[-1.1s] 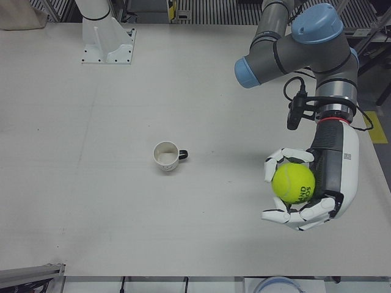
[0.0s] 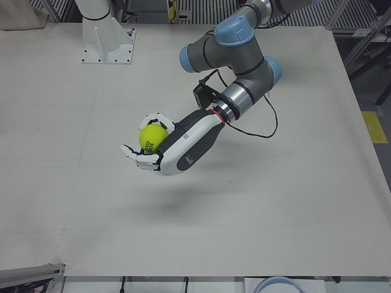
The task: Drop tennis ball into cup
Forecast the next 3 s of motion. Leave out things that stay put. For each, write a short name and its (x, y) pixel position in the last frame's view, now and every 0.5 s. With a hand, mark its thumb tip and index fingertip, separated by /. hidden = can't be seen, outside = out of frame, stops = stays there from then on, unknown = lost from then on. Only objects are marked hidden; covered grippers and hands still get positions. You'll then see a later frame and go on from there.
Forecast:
yellow tennis ball: (154, 139) (155, 136) (155, 133) hidden hidden hidden (169, 157)
five-fingered robot hand: (141, 128)/(122, 147) (142, 125)/(127, 159) (144, 121)/(132, 171) (144, 117)/(134, 176) (146, 115)/(142, 180) (170, 126)/(186, 208) (193, 136)/(231, 235)

